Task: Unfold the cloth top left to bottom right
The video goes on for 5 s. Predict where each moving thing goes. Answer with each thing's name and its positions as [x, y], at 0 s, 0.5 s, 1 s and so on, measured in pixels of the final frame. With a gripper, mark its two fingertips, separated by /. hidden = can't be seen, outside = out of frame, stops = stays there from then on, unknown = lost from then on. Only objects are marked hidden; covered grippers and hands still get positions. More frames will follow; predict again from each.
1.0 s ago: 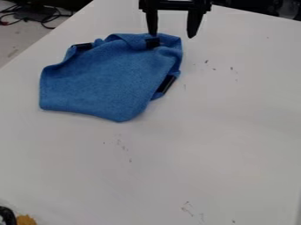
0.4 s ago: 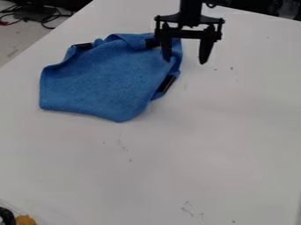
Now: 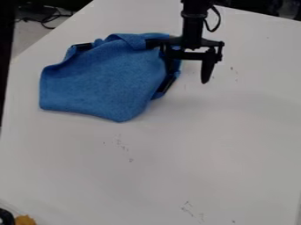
blue cloth: [111, 77] [111, 76] [110, 75] [110, 75] [111, 75] [114, 77] [128, 91] [143, 104] [154, 115] [162, 123] [163, 124]
black robot gripper: [170, 79]/[204, 83] [163, 80]/[196, 84] [157, 81]/[188, 84] [156, 83]/[180, 85] [159, 85]/[173, 86] [165, 91]/[171, 91] [184, 113]/[190, 113] [203, 135]/[209, 135] [215, 152]/[225, 152] [219, 161]/[236, 162] [206, 129]/[242, 129]

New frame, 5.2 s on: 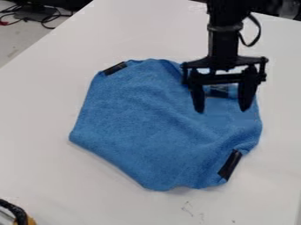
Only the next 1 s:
black robot gripper: [200, 112]/[244, 111] [175, 98]/[219, 97] [155, 74]/[198, 74]

